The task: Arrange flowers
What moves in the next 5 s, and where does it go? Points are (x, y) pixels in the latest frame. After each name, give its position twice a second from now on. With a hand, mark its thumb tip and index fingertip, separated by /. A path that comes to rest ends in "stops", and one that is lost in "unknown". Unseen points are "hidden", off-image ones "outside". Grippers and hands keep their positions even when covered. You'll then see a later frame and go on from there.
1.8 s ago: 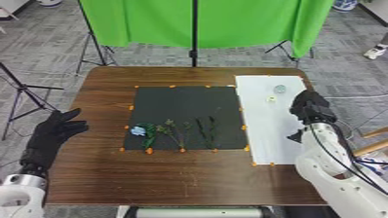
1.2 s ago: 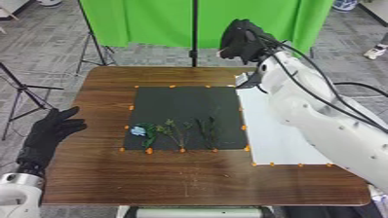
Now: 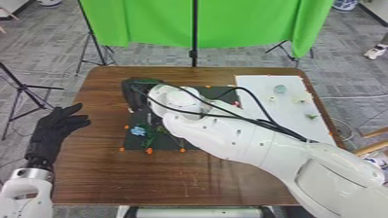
pink flower head: (133, 110) (140, 112) hidden hidden hidden (148, 116) stops
left hand: (87, 117)/(82, 105) (89, 119)/(84, 107) (91, 120)/(85, 107) (92, 119)/(86, 107) (92, 119)/(86, 106) (90, 120)/(84, 107) (88, 124)/(81, 111) (87, 125)/(81, 113) stops
right hand: (135, 111)/(130, 107) (142, 113)/(136, 109) (145, 117)/(138, 114) (146, 117)/(137, 116) (149, 115)/(137, 115) (162, 86)/(145, 84) (233, 36)/(209, 28) (317, 77)/(300, 69) (317, 105)/(303, 98) (314, 116)/(306, 112) (309, 104)/(303, 101)

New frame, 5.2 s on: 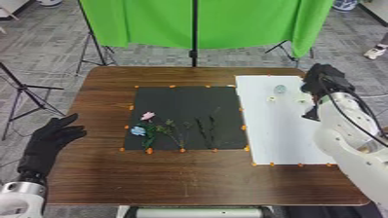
pale blue rose head: hidden (187, 56) (167, 81) (161, 98) (160, 111) (160, 118) (162, 117) (164, 120) (166, 124) stops
right hand: (306, 93)/(301, 89) (210, 62)/(206, 55) (169, 84)/(164, 78) (163, 101)/(157, 94) (163, 113)/(156, 106) (164, 121)/(157, 114) (166, 121)/(159, 113) (171, 118)/(161, 110) (193, 101)/(178, 93) (263, 51)/(240, 44) (271, 85)/(256, 83)

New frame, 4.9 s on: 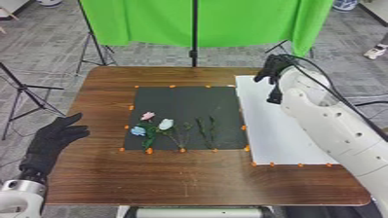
small white daisy head: hidden (272, 99) hidden hidden (228, 68) (189, 103) (180, 113) (178, 119) (180, 126) (186, 131) (186, 131)
right hand: (270, 82)/(255, 80) (276, 96)/(263, 94) (276, 102)/(267, 100) (267, 99)/(261, 95) (232, 71)/(229, 65) (193, 105)/(191, 98) (184, 114)/(181, 108) (181, 121)/(178, 114) (184, 125)/(177, 120) (208, 100)/(202, 89) (274, 57)/(274, 43)

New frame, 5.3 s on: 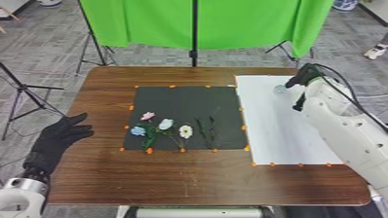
large cream flower head: hidden hidden hidden (248, 51) (205, 86) (201, 103) (204, 113) (202, 121) stops
right hand: (301, 90)/(286, 86) (286, 75)/(274, 70) (270, 60)/(263, 53) (249, 54)/(245, 47) (206, 87)/(201, 81) (200, 103)/(195, 97) (203, 112)/(198, 106) (209, 103)/(204, 94) (241, 96)/(233, 88) (279, 90)/(268, 86) (280, 94)/(273, 93)

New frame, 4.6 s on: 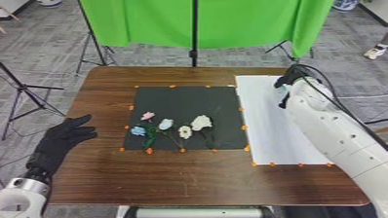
round grey-blue flower head: (279, 90) hidden hidden (234, 102) (231, 110) (226, 121) (222, 127) (220, 127) (223, 122) stops
right hand: (287, 89)/(275, 85) (279, 96)/(272, 94) (261, 100)/(256, 96) (244, 104)/(240, 97) (233, 112)/(230, 105) (229, 122)/(225, 116) (225, 128)/(222, 120) (227, 128)/(223, 119) (232, 121)/(229, 113) (275, 81)/(282, 64) (286, 76)/(314, 50)

